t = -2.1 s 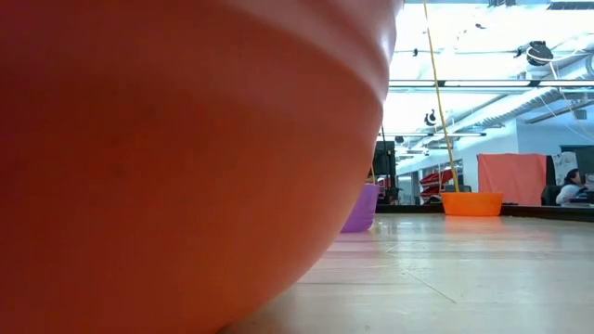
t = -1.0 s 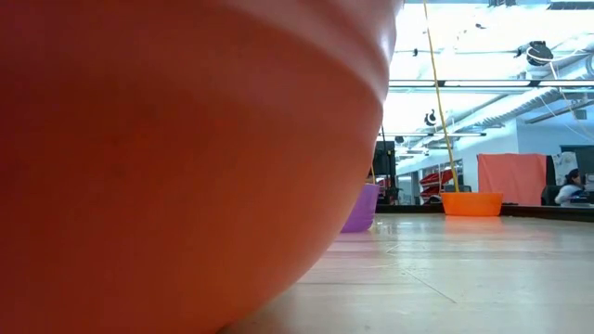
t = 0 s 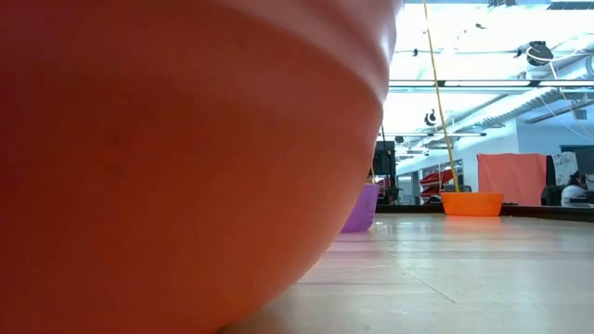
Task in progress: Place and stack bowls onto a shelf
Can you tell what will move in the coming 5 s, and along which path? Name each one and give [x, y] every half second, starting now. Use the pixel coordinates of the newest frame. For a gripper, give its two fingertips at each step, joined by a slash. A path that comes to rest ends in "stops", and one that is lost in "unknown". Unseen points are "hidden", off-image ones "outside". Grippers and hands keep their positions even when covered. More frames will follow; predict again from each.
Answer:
robot's left gripper: [128, 14]/[127, 13] [198, 9]/[198, 9] [241, 34]/[241, 34] [251, 76]/[251, 76] [257, 76]/[259, 76] [250, 40]/[252, 39] outside outside outside [174, 15]/outside [135, 19]/outside

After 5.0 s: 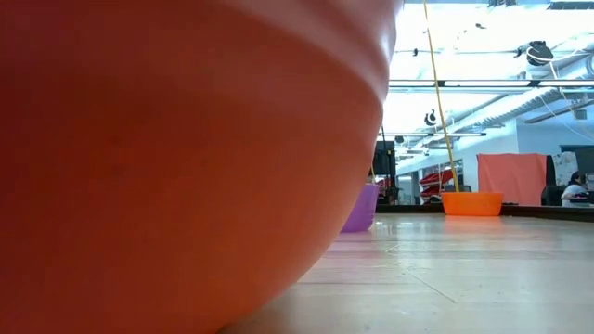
red-orange bowl: [163, 148] [163, 148] [163, 148] [155, 146] [152, 144] [121, 93] [175, 54] [230, 15] [249, 8] [249, 44] [253, 84]
robot's left gripper: [135, 19]/outside [134, 73]/[126, 49] [156, 81]/[149, 56] [158, 103]/[151, 82] [171, 113]/[164, 94] [192, 125]/[191, 121] [235, 105]/[235, 104] [253, 23]/[254, 22] outside [241, 46]/[241, 46] [250, 85]/[250, 84]

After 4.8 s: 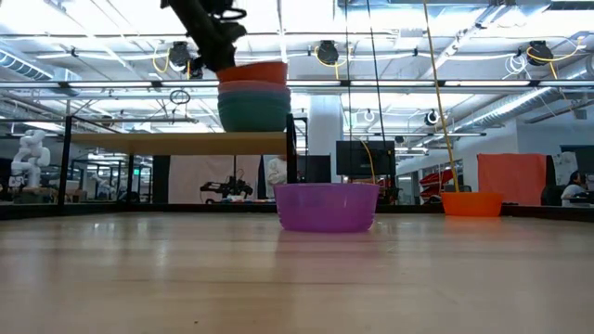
robot's left gripper: [246, 74]/[247, 74] [250, 84]/[252, 83] [241, 58]/[246, 54] [221, 24]/[224, 17] [165, 2]/outside [97, 22]/[103, 12] [2, 65]/[12, 59] outside outside outside outside
robot's right gripper: outside outside outside outside [393, 26]/[381, 30] outside outside stops

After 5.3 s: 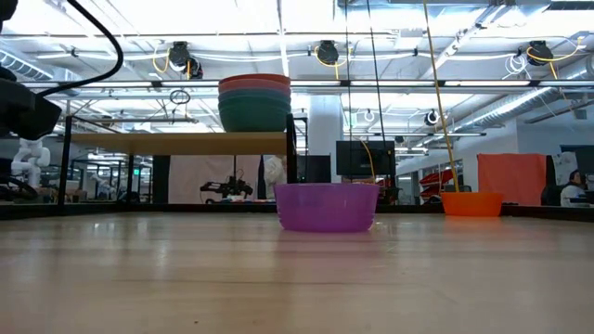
lime green bowl: hidden hidden [19, 87] [91, 64] [128, 94] [145, 119] [149, 123] stops
robot's left gripper: outside outside [60, 69]/[60, 68] [131, 49]/[131, 49] [167, 82]/[167, 82] [171, 114]/[171, 114] [175, 111]/[178, 111] [169, 74]/[172, 72] [159, 33]/[161, 28] [148, 15]/[150, 9] [147, 13]/[149, 7]
robot's right gripper: outside outside outside outside outside outside outside outside [383, 63]/[372, 70] [368, 130]/[356, 135] [354, 166]/[342, 169]

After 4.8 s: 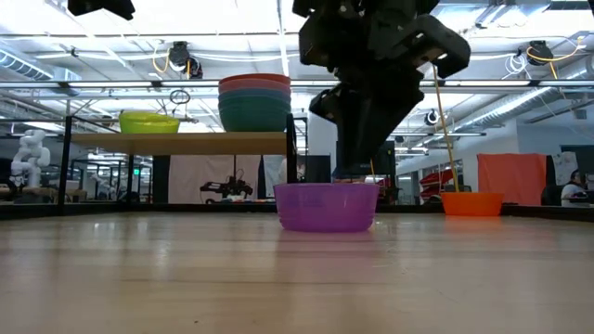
purple bowl: [327, 207] [321, 206] [302, 205] [296, 177] [301, 101] [302, 43] [304, 37] [307, 15] [309, 1] [306, 3] [298, 9]
robot's left gripper: [147, 13]/[149, 7] [147, 13]/[149, 7] [145, 13]/[147, 7] [150, 24]/[146, 17] [215, 17]/[208, 11] outside outside outside outside outside outside
robot's right gripper: [364, 153]/[352, 157] [348, 195]/[337, 196] [327, 192]/[327, 192] [340, 181]/[340, 181] [352, 82]/[352, 82] [357, 9]/[357, 9] [362, 5]/[362, 5] outside outside outside outside

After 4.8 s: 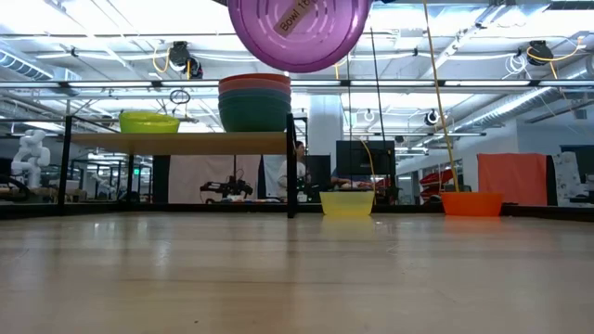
purple bowl: [300, 7] [295, 11] [291, 15] [291, 0] [286, 0] [282, 0] [286, 0] [292, 0] [298, 0] hidden hidden
robot's left gripper: outside outside outside outside outside [258, 15]/[246, 10] [265, 6]/[253, 2] outside outside outside outside

